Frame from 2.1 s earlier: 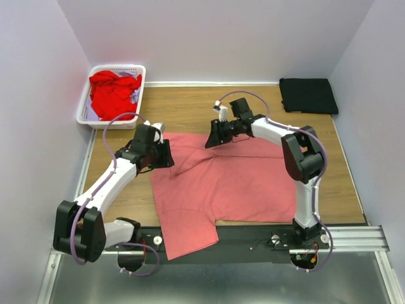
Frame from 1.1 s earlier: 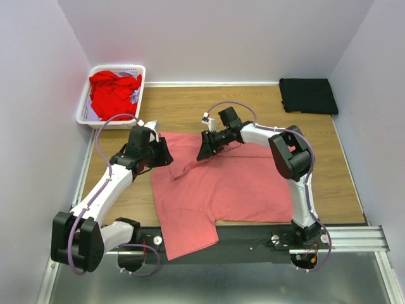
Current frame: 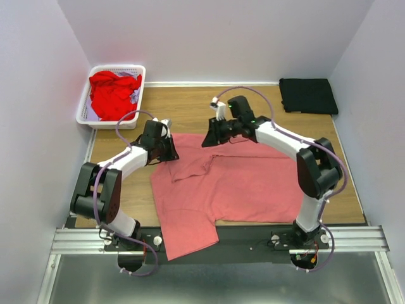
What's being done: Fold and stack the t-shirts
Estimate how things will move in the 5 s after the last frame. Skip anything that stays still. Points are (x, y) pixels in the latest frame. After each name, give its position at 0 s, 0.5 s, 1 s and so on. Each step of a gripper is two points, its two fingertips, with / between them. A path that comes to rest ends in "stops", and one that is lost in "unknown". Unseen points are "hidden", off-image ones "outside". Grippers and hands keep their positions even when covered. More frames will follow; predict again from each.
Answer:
salmon pink t-shirt: (220, 186) (220, 186) (221, 186) (223, 186) (223, 185) (229, 167) (234, 163) (235, 163) (235, 163) (233, 161) (226, 157)
robot's left gripper: (178, 157)/(178, 157) (176, 162)/(176, 162) (175, 162)/(175, 162) (170, 142)/(171, 142) (167, 138)/(167, 138) (169, 121)/(169, 121) (167, 115)/(167, 115) (170, 101)/(178, 99) (180, 130)/(189, 130) (176, 129)/(182, 129) (168, 118)/(175, 118)
robot's right gripper: (203, 145)/(205, 144) (200, 160)/(202, 160) (226, 166)/(227, 165) (274, 140)/(278, 141) (288, 142)/(292, 145) (287, 122)/(290, 125) (293, 119)/(298, 124) (289, 118)/(297, 124) (269, 145)/(281, 150) (277, 149)/(291, 154) (284, 154)/(298, 160)

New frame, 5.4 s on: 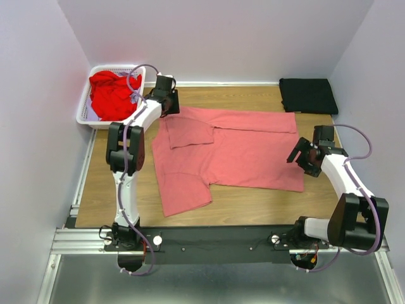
robot's left gripper: (168, 111)/(176, 111) (146, 137)/(156, 135) (137, 161)/(153, 155) (141, 163)/(157, 157) (143, 162)/(158, 157) (143, 162)/(158, 156) (143, 163)/(159, 157) (148, 171)/(159, 167) (151, 175)/(159, 172) (156, 173)/(160, 172) (157, 175)/(157, 175)
robot's right gripper: (289, 162)/(305, 172) (293, 173)/(307, 183) (295, 181)/(304, 190) (297, 187)/(303, 194) (300, 188)/(304, 194) (300, 188)/(304, 193) (302, 188)/(302, 188) (302, 187)/(302, 187) (301, 183)/(301, 183) stops

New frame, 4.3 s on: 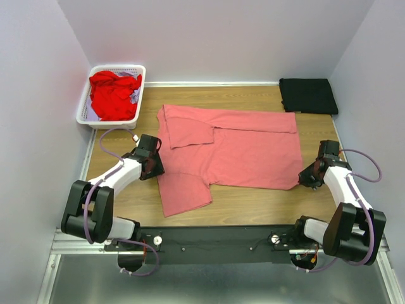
salmon pink t-shirt: (221, 154) (221, 154) (220, 151) (220, 144) (221, 138) (221, 137) stops
robot's left gripper: (153, 175)/(161, 172) (159, 173)/(159, 173) (155, 167)/(155, 167) (156, 148)/(156, 148) (157, 139)/(157, 139) (157, 136)/(157, 136) (158, 134)/(158, 134) (158, 134)/(158, 134) (149, 127)/(162, 123) (167, 163)/(179, 163) (176, 164)/(176, 164)
robot's right gripper: (300, 182)/(300, 182) (301, 181)/(301, 181) (304, 177)/(304, 177) (306, 164)/(306, 164) (305, 149)/(305, 149) (301, 144)/(301, 144) (298, 146)/(298, 146) (297, 145)/(298, 145) (293, 126)/(307, 138) (282, 143)/(297, 153) (280, 148)/(294, 159)

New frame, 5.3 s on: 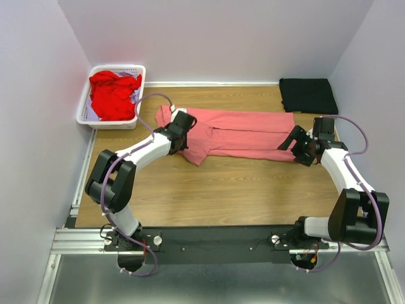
salmon pink t-shirt: (223, 134) (226, 133) (226, 133) (226, 133) (225, 133) (224, 142) (222, 151) (221, 155) stops
robot's left gripper: (178, 146)/(178, 146) (186, 115)/(186, 115) (186, 104)/(186, 104) (172, 112)/(184, 111) (163, 125)/(166, 125) (158, 150)/(160, 149) (153, 159)/(163, 156) (167, 143)/(173, 140) (169, 142)/(173, 139) (173, 142)/(173, 142) (173, 139)/(173, 139)
robot's right gripper: (279, 148)/(293, 159) (278, 150)/(292, 160) (276, 148)/(290, 157) (279, 145)/(293, 154) (280, 147)/(286, 153) (289, 155)/(293, 161) (282, 156)/(288, 161) (227, 147)/(231, 149) (207, 147)/(211, 149) (195, 149)/(199, 151) (194, 149)/(198, 152)

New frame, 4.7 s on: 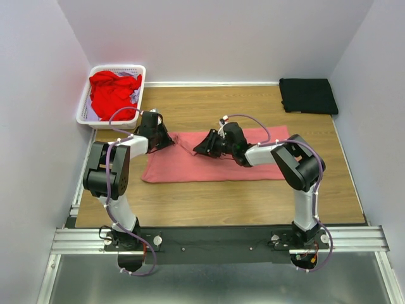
robot's left gripper: (173, 142)/(173, 142) (171, 138)/(171, 138) (171, 140)/(171, 140) (170, 139)/(170, 139) (164, 137)/(164, 137) (161, 137)/(161, 137) (160, 136)/(160, 136) (159, 145)/(159, 145) (158, 146)/(158, 146) (156, 149)/(156, 149) (151, 150)/(158, 149)
robot's right gripper: (194, 150)/(197, 152) (194, 149)/(197, 152) (191, 151)/(195, 154) (194, 154)/(194, 154) (194, 150)/(194, 150) (197, 156)/(197, 156) (201, 155)/(201, 155) (200, 161)/(200, 161) (200, 163)/(200, 163) (201, 164)/(201, 164) (201, 156)/(205, 157)

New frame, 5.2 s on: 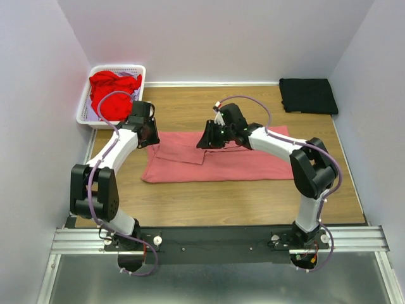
salmon pink t-shirt: (221, 155) (221, 155) (222, 153) (222, 153) (224, 162) (226, 170) (224, 167) (226, 159) (237, 145) stops
robot's left gripper: (153, 142)/(157, 142) (163, 148)/(164, 148) (161, 143)/(170, 141) (170, 147)/(178, 146) (179, 136)/(188, 135) (178, 110)/(192, 109) (138, 117)/(160, 112) (134, 142)/(155, 137) (150, 146)/(170, 144) (168, 157)/(186, 156) (179, 159)/(195, 160)
robot's right gripper: (197, 147)/(201, 148) (201, 154)/(204, 155) (223, 147)/(230, 148) (246, 164)/(257, 163) (233, 186)/(243, 184) (211, 168)/(220, 166) (194, 141)/(199, 141) (194, 129)/(198, 129) (216, 104)/(222, 106) (241, 125)/(249, 126) (248, 183)/(254, 183)

